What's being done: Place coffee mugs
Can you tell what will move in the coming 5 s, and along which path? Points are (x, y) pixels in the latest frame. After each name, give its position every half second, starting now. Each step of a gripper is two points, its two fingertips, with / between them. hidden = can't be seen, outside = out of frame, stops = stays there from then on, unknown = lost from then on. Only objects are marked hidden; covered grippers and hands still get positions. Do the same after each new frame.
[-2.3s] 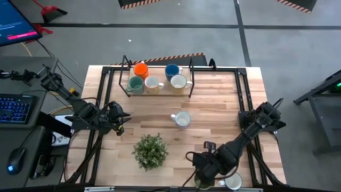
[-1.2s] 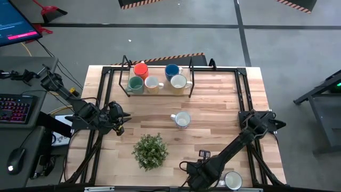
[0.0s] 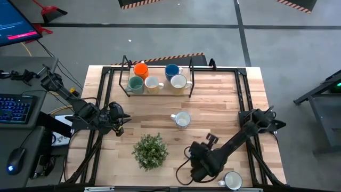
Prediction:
white mug with green interior: hidden (190, 129) (176, 112) (164, 108) (158, 108) (157, 116) (158, 124) (159, 126) (161, 126) (164, 125) (166, 124)
robot's right gripper: (200, 146)/(200, 146) (197, 122)/(197, 122) (180, 104)/(180, 104) (164, 98)/(164, 98) (158, 99)/(158, 99) (156, 109)/(156, 109) (156, 116)/(156, 116) (157, 119)/(157, 119) (158, 118)/(158, 118) (163, 117)/(163, 117) (168, 116)/(168, 116)

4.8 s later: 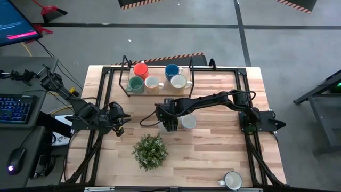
robot's left gripper: (131, 116)/(131, 119) (131, 117)/(131, 119) (131, 117)/(131, 119) (131, 117)/(131, 119) (131, 117)/(131, 119) (131, 117)/(131, 119) (131, 117)/(131, 119) (131, 117)/(131, 119) (136, 115)/(136, 118) (142, 101)/(142, 105) (144, 96)/(144, 99)
robot's right gripper: (166, 117)/(166, 117) (170, 115)/(170, 115) (168, 115)/(168, 115) (166, 115)/(166, 115) (164, 115)/(164, 113) (163, 115)/(163, 112) (174, 119)/(174, 116) (186, 140)/(186, 137) (196, 161)/(197, 157) (201, 155)/(203, 152) (208, 141)/(211, 139)

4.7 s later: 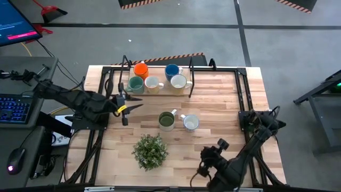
blue and white striped mug: hidden (232, 181) (232, 181) (232, 181) (232, 181) (232, 181) hidden hidden hidden (183, 139) (173, 97)
robot's left gripper: (143, 100)/(143, 104) (143, 89)/(144, 93) (148, 87)/(148, 91) (148, 86)/(149, 90) (148, 85)/(149, 88) (148, 84)/(149, 88) (149, 83)/(149, 86) (149, 83)/(149, 86) (149, 84)/(149, 87) (131, 88)/(132, 91) (131, 97)/(131, 100)
robot's right gripper: (202, 149)/(204, 147) (218, 146)/(220, 145) (231, 165)/(234, 164) (237, 172)/(240, 171) (236, 175)/(240, 173) (238, 177)/(243, 175) (235, 178)/(240, 177) (233, 177)/(236, 176) (220, 162)/(220, 162) (192, 135)/(192, 135) (182, 94)/(182, 94)

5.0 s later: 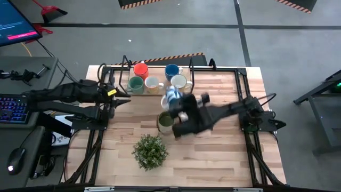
blue and white striped mug: (173, 97) (162, 69) (156, 64) (155, 72) (154, 75) (152, 78) (151, 76) (150, 74) stops
robot's left gripper: (131, 97)/(131, 100) (131, 96)/(131, 99) (133, 91)/(134, 94) (134, 84)/(136, 86) (138, 85)/(139, 88) (143, 81)/(145, 84) (145, 79)/(146, 85) (150, 78)/(151, 84) (152, 76)/(153, 82) (153, 78)/(154, 80) (153, 78)/(153, 79)
robot's right gripper: (182, 94)/(182, 94) (169, 60)/(169, 60) (162, 48)/(162, 48) (161, 69)/(161, 69) (158, 73)/(158, 73) (156, 71)/(156, 71) (156, 68)/(156, 68) (155, 69)/(155, 69) stops

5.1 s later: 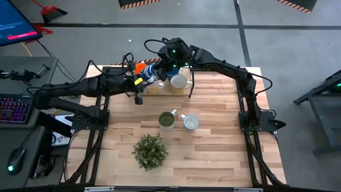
blue and white striped mug: (149, 73) (148, 71) (148, 69) (148, 67) (150, 64) (153, 60) (154, 59) (151, 73) (149, 89) (148, 102) (148, 105)
robot's left gripper: (152, 77)/(153, 79) (150, 71)/(150, 72) (150, 70)/(151, 72) (149, 69)/(150, 71) (147, 68)/(147, 70) (144, 63)/(145, 64) (154, 62)/(154, 63) (147, 78)/(147, 79) (142, 92)/(142, 93) (143, 104)/(144, 105) (144, 108)/(144, 109)
robot's right gripper: (152, 70)/(152, 70) (151, 69)/(151, 69) (150, 69)/(150, 69) (150, 68)/(151, 67) (153, 65)/(154, 63) (162, 61)/(163, 59) (170, 71)/(171, 69) (175, 70)/(176, 68) (175, 68)/(176, 66) (175, 68)/(176, 66) (170, 74)/(171, 72)

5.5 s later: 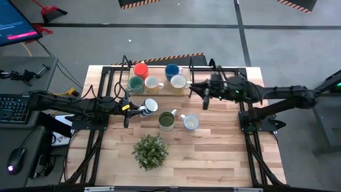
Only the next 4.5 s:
blue and white striped mug: (148, 107) (147, 108) (147, 109) (147, 109) (140, 106) (137, 106) (137, 108) (138, 109) stops
robot's left gripper: (143, 110)/(143, 111) (143, 111)/(143, 112) (142, 112)/(142, 113) (142, 113)/(142, 114) (141, 114)/(141, 115) (141, 116)/(141, 116) (141, 116)/(141, 118) (141, 118)/(140, 120) (139, 121)/(139, 123) (136, 119)/(136, 121)
robot's right gripper: (189, 88)/(190, 86) (195, 93)/(196, 92) (195, 92)/(196, 90) (195, 92)/(196, 90) (195, 92)/(196, 90) (195, 92)/(196, 90) (195, 92)/(196, 91) stops

